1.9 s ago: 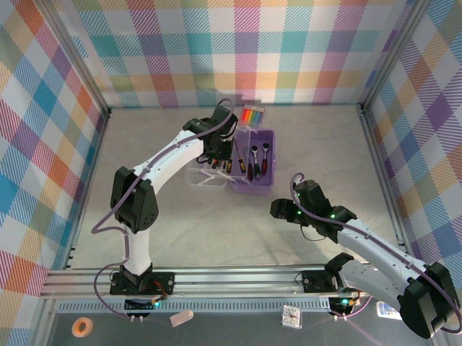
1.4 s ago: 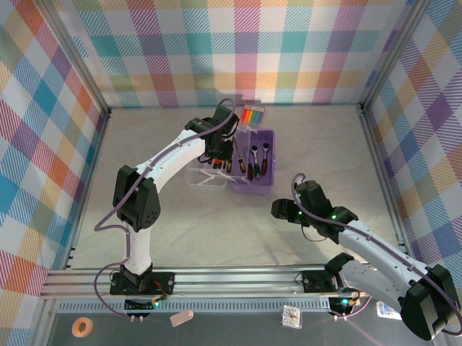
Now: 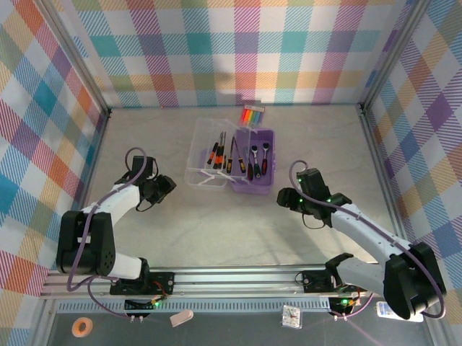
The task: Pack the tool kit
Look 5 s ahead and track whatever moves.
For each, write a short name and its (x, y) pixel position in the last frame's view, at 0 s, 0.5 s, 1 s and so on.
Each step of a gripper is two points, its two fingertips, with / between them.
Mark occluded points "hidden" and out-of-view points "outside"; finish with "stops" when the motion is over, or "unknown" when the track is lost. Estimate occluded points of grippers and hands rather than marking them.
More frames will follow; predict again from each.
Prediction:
purple toolbox with clear lid: (231, 156) (231, 156) (229, 157) (224, 159) (213, 164) (200, 170) (201, 171) (210, 170) (217, 173) stops
robot's left gripper: (167, 192)/(172, 187) (174, 177)/(180, 171) (184, 177)/(189, 173) (190, 178)/(190, 178) (171, 184)/(171, 184) (159, 181)/(160, 181) (162, 179)/(162, 179) (203, 173)/(203, 173) (227, 180)/(237, 183) (195, 164)/(219, 166) (196, 166)/(214, 168)
robot's right gripper: (280, 198)/(292, 201) (281, 194)/(291, 198) (280, 190)/(290, 195) (284, 184)/(293, 189) (279, 177)/(286, 182) (251, 182)/(259, 186) (241, 184)/(248, 188) (240, 185)/(248, 189) (253, 181)/(261, 186) (256, 187)/(268, 192) (255, 188)/(267, 193)

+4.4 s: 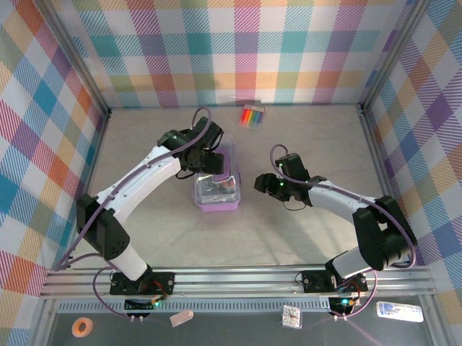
purple toolbox with clear lid: (217, 173) (216, 172) (216, 172) (216, 172) (216, 172) (214, 172) (212, 172) stops
robot's left gripper: (193, 164)/(216, 166) (196, 166)/(214, 167) (192, 165)/(215, 168) (187, 159)/(212, 161) (191, 165)/(216, 164) (195, 169)/(217, 168) (194, 170)/(211, 168) (189, 172)/(205, 168) stops
robot's right gripper: (256, 186)/(267, 191) (255, 188)/(268, 193) (254, 189)/(266, 194) (253, 187)/(266, 192) (252, 187)/(265, 192) (251, 188)/(264, 193) (240, 181)/(251, 188) (235, 163)/(242, 173) (230, 161)/(234, 173) (231, 162)/(235, 174) (231, 163)/(238, 173)

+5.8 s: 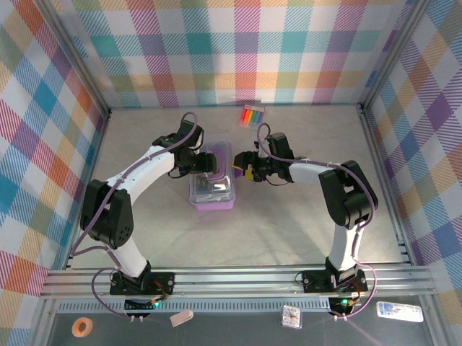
purple toolbox with clear lid: (212, 173) (212, 173) (212, 173) (212, 173) (212, 173) (212, 173) (212, 173) (212, 173) (222, 169) (236, 167) (236, 167)
robot's left gripper: (193, 171)/(211, 169) (194, 173)/(212, 171) (195, 173)/(212, 171) (195, 173)/(212, 171) (195, 173)/(212, 171) (195, 173)/(212, 171) (195, 173)/(213, 171) (196, 173)/(213, 171) (206, 168)/(223, 167) (216, 164)/(239, 163) (201, 156)/(228, 158)
robot's right gripper: (231, 165)/(240, 173) (231, 164)/(239, 172) (229, 159)/(235, 168) (228, 159)/(234, 167) (240, 162)/(244, 166) (242, 171)/(242, 172) (236, 171)/(237, 172) (234, 171)/(235, 172) (258, 171)/(262, 175) (282, 173)/(289, 178) (285, 173)/(298, 179)

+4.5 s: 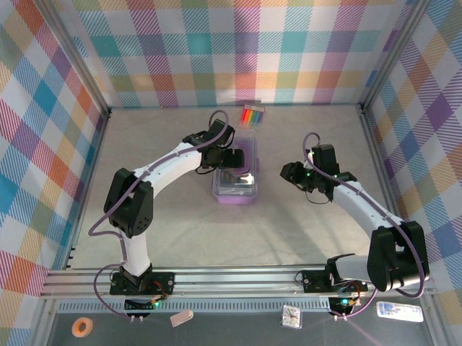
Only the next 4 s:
robot's left gripper: (217, 163)/(239, 163) (202, 156)/(229, 159) (173, 180)/(200, 181) (178, 173)/(204, 181) (145, 175)/(171, 173) (143, 171)/(168, 169) stops
robot's right gripper: (282, 173)/(289, 178) (285, 173)/(298, 179) (297, 164)/(320, 170) (295, 183)/(319, 176) (295, 173)/(319, 167) (304, 163)/(327, 162) stops

